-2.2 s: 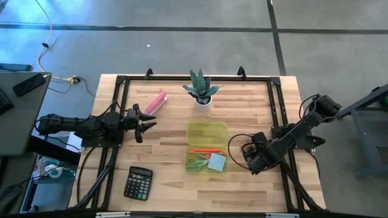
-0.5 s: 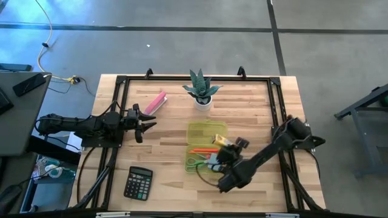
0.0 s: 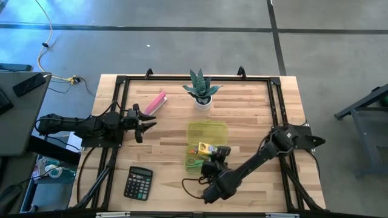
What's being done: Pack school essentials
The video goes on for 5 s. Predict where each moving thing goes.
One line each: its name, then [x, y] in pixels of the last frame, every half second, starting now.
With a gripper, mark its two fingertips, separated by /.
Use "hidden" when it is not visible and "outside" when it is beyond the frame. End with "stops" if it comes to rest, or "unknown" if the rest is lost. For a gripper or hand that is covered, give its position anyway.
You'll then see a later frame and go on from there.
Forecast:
robot's right gripper: [212, 154]/[214, 151] [209, 157]/[209, 154] [209, 158]/[210, 152] [206, 163]/[209, 153] [202, 161]/[207, 151] [212, 142]/[221, 133] [222, 131]/[232, 126] [226, 128]/[235, 126] [223, 128]/[231, 126] [221, 125]/[229, 122] [221, 122]/[229, 120]

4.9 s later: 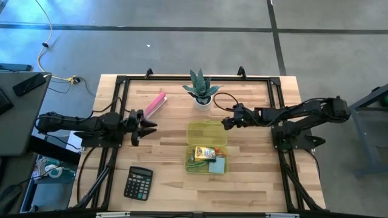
robot's left gripper: [157, 126]/[157, 130] [157, 117]/[156, 121] [164, 121]/[164, 125] [170, 138]/[170, 141] [177, 139]/[178, 143] [180, 134]/[181, 137] [184, 132]/[185, 135] [183, 129]/[185, 132] [184, 122]/[186, 126] [185, 123]/[187, 127] [187, 124]/[189, 128]
robot's right gripper: [221, 122]/[229, 120] [221, 122]/[228, 119] [221, 119]/[228, 117] [221, 119]/[228, 118] [220, 127]/[227, 125] [221, 131]/[228, 129] [228, 136]/[234, 134] [230, 136]/[232, 136] [228, 134]/[228, 134] stops

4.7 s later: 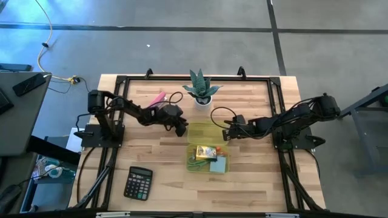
yellow crayon box: [207, 153] [209, 155] [211, 155] [212, 154] [213, 155] [215, 157] [217, 156] [219, 156] [221, 155] stops
translucent green pencil case: [208, 146] [210, 147] [212, 148] [213, 146] [214, 146] [216, 148] [217, 148] [219, 148] [220, 148] stops
blue sticky note pad: [218, 164] [221, 165] [223, 165] [225, 164] [226, 163] [228, 166] [231, 165] [233, 164] [235, 162] [238, 160] [238, 158]
robot's left gripper: [186, 124]/[188, 127] [187, 124]/[189, 127] [188, 125]/[189, 128] [189, 123]/[190, 127] [190, 123]/[191, 126] [192, 124]/[193, 128] [193, 125]/[194, 129] [193, 125]/[194, 129] [195, 124]/[195, 128] [197, 127]/[196, 132] [199, 135]/[197, 140]
robot's right gripper: [227, 132]/[227, 132] [228, 130]/[228, 130] [229, 131]/[229, 131] [229, 129]/[229, 129] [231, 127]/[231, 127] [232, 131]/[232, 131] [232, 133]/[234, 132] [235, 128]/[238, 127] [235, 124]/[238, 123] [234, 123]/[238, 121] [232, 122]/[236, 120]

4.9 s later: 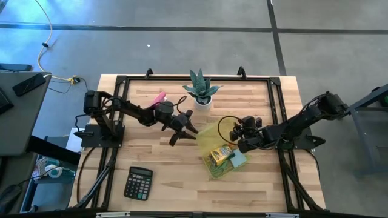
yellow crayon box: [222, 154] [222, 155] [223, 155] [223, 156] [224, 156] [224, 156] [224, 156] [223, 154] [223, 153] [221, 149] [220, 145]
blue sticky note pad: [238, 159] [238, 158] [239, 157] [239, 156] [240, 156] [240, 155] [241, 155] [240, 154] [240, 153] [238, 151] [236, 149]
robot's left gripper: [199, 132]/[197, 137] [200, 141]/[197, 146] [199, 144]/[196, 148] [199, 144]/[196, 148] [199, 144]/[196, 148] [199, 144]/[196, 148] [200, 142]/[197, 147] [200, 142]/[197, 147] [203, 146]/[200, 151] [206, 152]/[203, 156] [206, 150]/[203, 155]
robot's right gripper: [233, 122]/[237, 121] [232, 123]/[235, 121] [234, 118]/[238, 116] [237, 113]/[241, 111] [234, 110]/[238, 107] [226, 136]/[228, 132] [229, 173]/[231, 169] [234, 180]/[237, 177] [230, 174]/[233, 172] [226, 170]/[229, 167] [221, 166]/[224, 164]

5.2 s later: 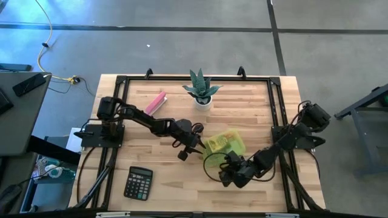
robot's left gripper: [206, 149]/[203, 154] [206, 148]/[203, 152] [205, 147]/[203, 151] [206, 137]/[204, 141] [205, 140]/[203, 145] [203, 136]/[201, 140] [194, 125]/[193, 130] [176, 117]/[176, 122] [161, 116]/[161, 122] [148, 111]/[148, 116] [146, 110]/[146, 115]
robot's right gripper: [219, 172]/[222, 169] [222, 150]/[225, 146] [225, 154]/[229, 152] [219, 155]/[223, 154] [223, 153]/[227, 151] [218, 149]/[222, 147] [205, 137]/[207, 132] [212, 115]/[214, 109] [226, 113]/[228, 108] [237, 113]/[239, 109] [238, 119]/[239, 115]

